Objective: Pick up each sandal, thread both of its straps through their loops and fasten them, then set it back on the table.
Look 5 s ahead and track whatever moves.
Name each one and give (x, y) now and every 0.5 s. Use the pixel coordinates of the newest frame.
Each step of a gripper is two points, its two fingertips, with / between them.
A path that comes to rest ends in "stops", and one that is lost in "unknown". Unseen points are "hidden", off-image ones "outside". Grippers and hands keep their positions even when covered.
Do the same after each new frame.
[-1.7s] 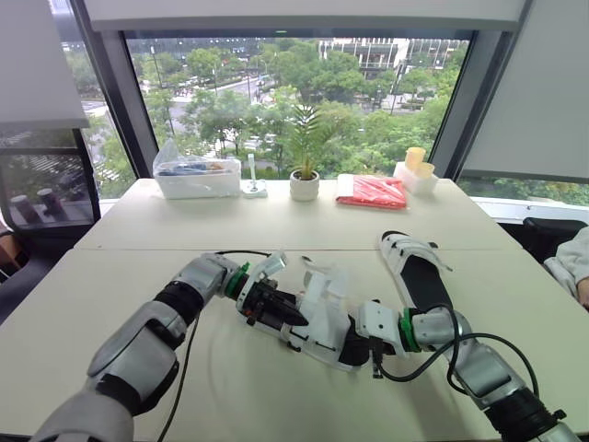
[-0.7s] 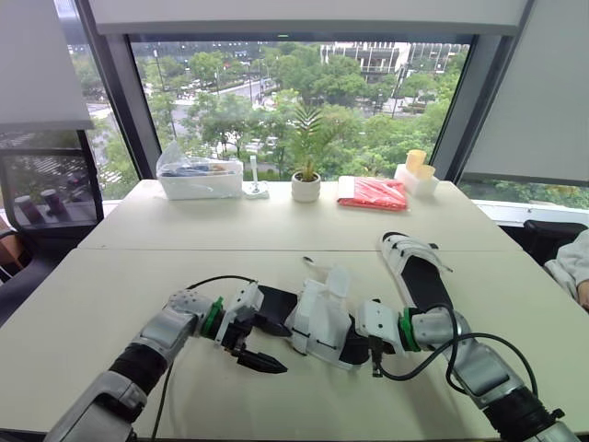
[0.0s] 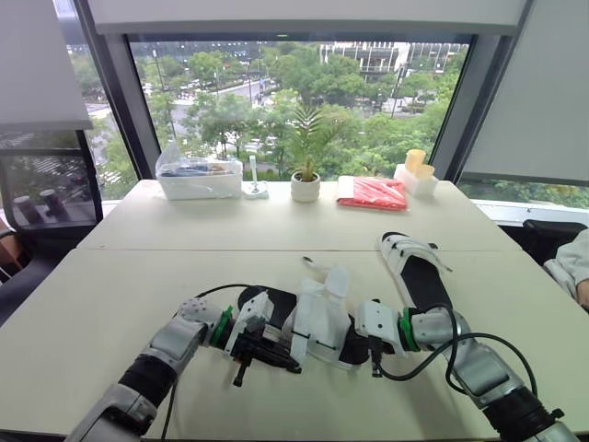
left gripper: (301, 368)/(299, 362) (306, 355)/(303, 352) (311, 341)/(307, 342) (320, 321)/(317, 318) (324, 296)/(320, 290) (321, 266)/(313, 262) (319, 285)/(310, 279) (312, 290)/(306, 285) (316, 292)/(308, 283) (329, 287)/(314, 276) (348, 285)/(329, 274)

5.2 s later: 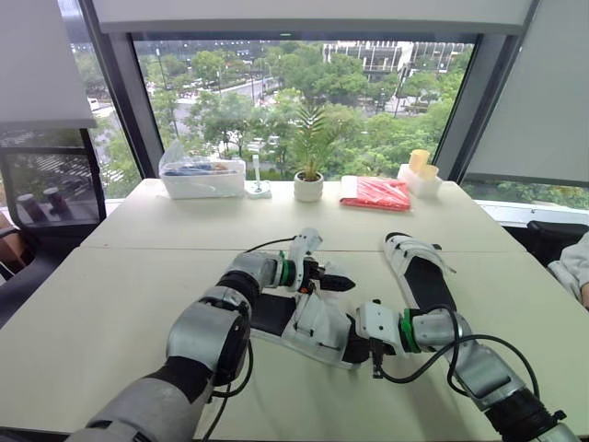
white sandal with black insole: (302, 327) (305, 325) (304, 325) (302, 327) (296, 335) (293, 344) (291, 353) stops
left gripper: (355, 285)/(337, 274) (350, 262)/(340, 275) (323, 270)/(316, 276) (299, 281)/(293, 282) (288, 300)/(283, 301) (297, 289)/(291, 290) (306, 278)/(299, 279) (312, 273)/(305, 276) (319, 269)/(312, 272) (322, 253)/(317, 256) (314, 320)/(318, 317)
right gripper: (338, 329)/(340, 336) (336, 328)/(338, 335) (335, 328)/(337, 336) (335, 329)/(337, 337) (335, 333)/(337, 341) (335, 338)/(337, 346) (335, 343)/(337, 351) stops

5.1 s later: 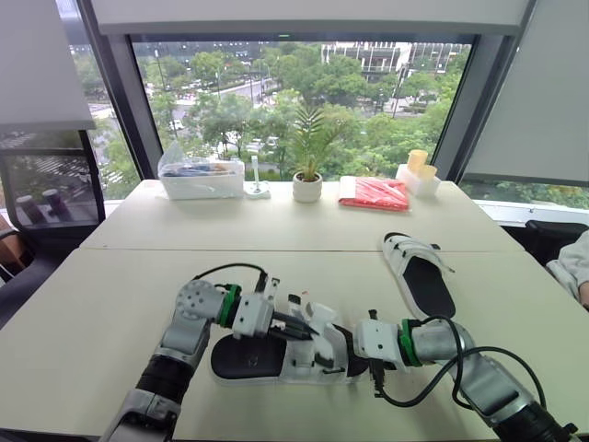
left gripper: (312, 338)/(318, 333) (290, 373)/(302, 333) (278, 414)/(288, 364) (300, 432)/(298, 383) (314, 403)/(307, 388) (332, 345)/(327, 347) (344, 327)/(338, 332) (346, 324)/(340, 329) (346, 329)/(340, 335) (346, 336)/(340, 341) (347, 335)/(341, 340)

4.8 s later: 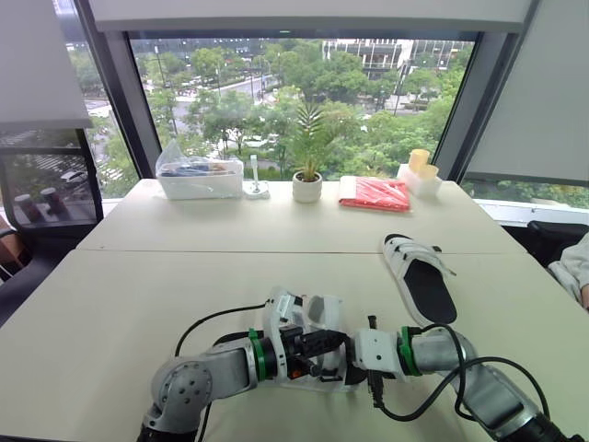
left gripper: (347, 336)/(341, 341) (347, 333)/(341, 339) (347, 339)/(341, 343) (350, 341)/(345, 344) (350, 349)/(348, 349) (347, 366)/(345, 361) (328, 399)/(327, 372) (312, 424)/(311, 368) (325, 424)/(322, 370) (330, 407)/(327, 393) (323, 416)/(321, 409)

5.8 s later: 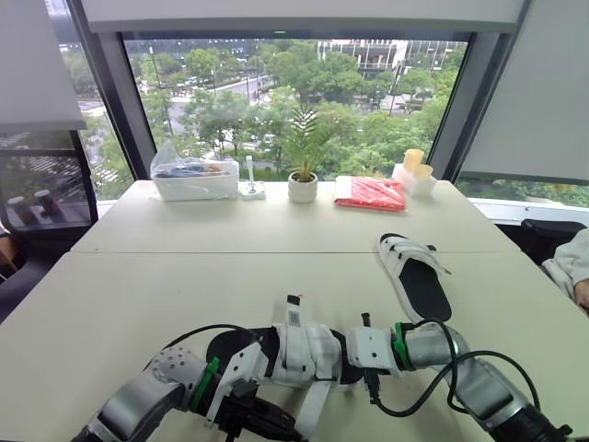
left gripper: (306, 440)/(305, 433) (307, 379)/(304, 379) (317, 335)/(313, 338) (331, 319)/(326, 323) (330, 311)/(325, 316) (327, 308)/(321, 314) (320, 307)/(314, 313) (323, 298)/(315, 305) (329, 266)/(317, 274) (335, 289)/(325, 282) (338, 304)/(331, 288)

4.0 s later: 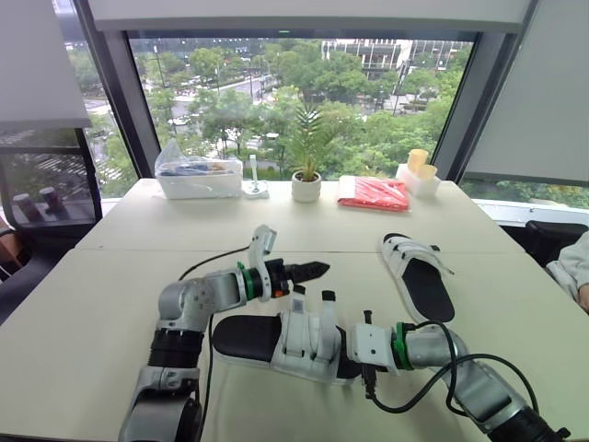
left gripper: (329, 266)/(317, 274) (335, 289)/(325, 282) (338, 304)/(331, 288) (332, 289)/(327, 288) (331, 286)/(327, 288) (331, 290)/(327, 291) (326, 301)/(323, 299) (311, 302)/(307, 296) (281, 289)/(277, 286) (281, 315)/(279, 320) (305, 333)/(296, 322)
right gripper: (328, 348)/(329, 355) (327, 348)/(329, 355) (327, 348)/(329, 355) (327, 348)/(329, 355) (327, 348)/(329, 355) (328, 348)/(329, 356) (327, 349)/(329, 356) (327, 349)/(329, 357) (337, 353)/(339, 360) (359, 352)/(360, 358) (377, 344)/(378, 349)

